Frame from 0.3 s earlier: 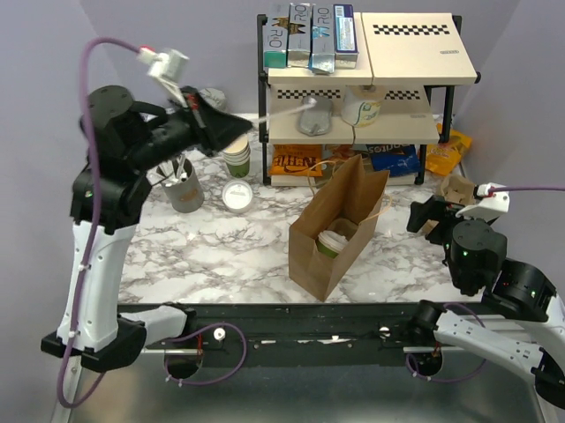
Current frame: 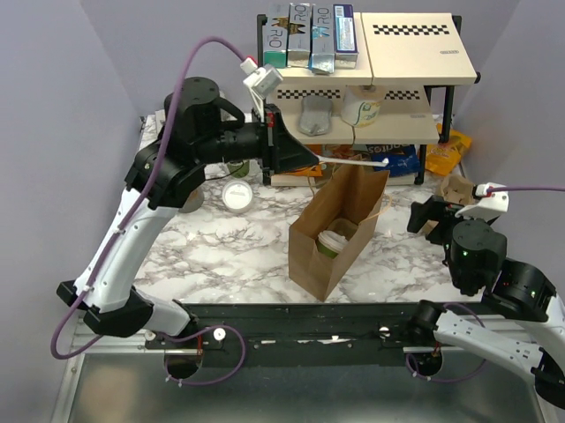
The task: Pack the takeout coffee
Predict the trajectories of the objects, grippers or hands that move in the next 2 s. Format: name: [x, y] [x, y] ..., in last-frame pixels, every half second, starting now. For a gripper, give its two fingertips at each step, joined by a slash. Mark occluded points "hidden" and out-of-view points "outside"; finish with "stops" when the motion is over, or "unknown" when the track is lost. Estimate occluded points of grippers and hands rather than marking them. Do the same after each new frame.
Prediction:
white wrapped straw: [350, 161] [336, 205] [327, 231] stops
robot's left gripper: [316, 155]/[316, 155] [310, 180]/[310, 180] [318, 163]/[344, 174] [230, 130]/[269, 130] [184, 184]/[218, 174]
robot's right gripper: [415, 202]/[451, 210] [411, 201]/[449, 209] [409, 204]/[446, 212] [405, 210]/[441, 218] [399, 213]/[435, 220]

